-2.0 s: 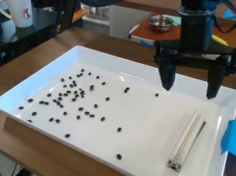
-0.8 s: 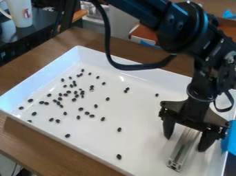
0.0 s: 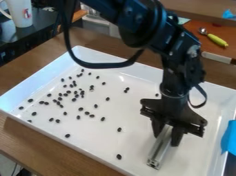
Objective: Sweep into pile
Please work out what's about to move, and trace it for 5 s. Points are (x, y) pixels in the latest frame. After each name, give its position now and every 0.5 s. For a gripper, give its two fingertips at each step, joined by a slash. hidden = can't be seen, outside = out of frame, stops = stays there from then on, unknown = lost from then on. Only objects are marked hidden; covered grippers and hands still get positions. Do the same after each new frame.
silver aluminum bar: (167, 137) (137, 125) (99, 113) (60, 101) (80, 95) (114, 90) (150, 109) (162, 111) (154, 100) (127, 91) (99, 85)
black beans: (75, 100) (74, 99) (68, 98) (62, 96) (59, 95) (57, 95) (57, 95) (57, 95) (60, 94) (58, 93) (55, 93)
black robot gripper: (157, 138)/(174, 146) (129, 124)/(144, 133) (91, 111)/(105, 119) (54, 97)/(66, 106) (73, 92)/(85, 99) (106, 89)/(120, 94) (142, 109)/(157, 115) (153, 111)/(169, 116) (146, 102)/(161, 106) (119, 92)/(133, 97) (91, 84)/(105, 89)

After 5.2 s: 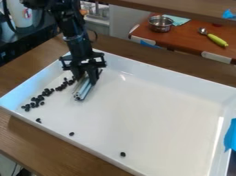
silver aluminum bar: (88, 83) (72, 85) (60, 88) (93, 93) (139, 110) (161, 132) (147, 134) (119, 125) (90, 116) (67, 105) (54, 98)
black beans: (54, 93) (51, 93) (50, 94) (50, 94) (50, 94) (50, 94) (49, 94) (48, 93) (47, 93) stops
black robot gripper: (79, 81)/(93, 85) (63, 83)/(78, 87) (52, 86)/(67, 90) (86, 93)/(101, 96) (130, 112)/(147, 115) (152, 134)/(171, 138) (137, 134)/(155, 140) (109, 124)/(126, 131) (81, 114)/(97, 122) (59, 103)/(73, 111) (47, 96)/(60, 104)

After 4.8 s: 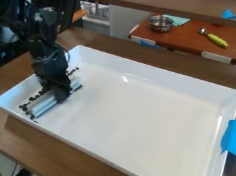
silver aluminum bar: (55, 97) (53, 100) (89, 93) (127, 103) (107, 111) (80, 111) (51, 101) (54, 98) (105, 98) (151, 116) (179, 135)
black robot gripper: (48, 95)/(60, 103) (46, 97)/(59, 105) (82, 91)/(96, 97) (119, 104)/(134, 109) (100, 110)/(114, 117) (72, 107)/(86, 115) (42, 99)/(56, 107) (46, 95)/(60, 102) (97, 97)/(112, 104) (142, 117)/(159, 123) (163, 132)/(187, 143)

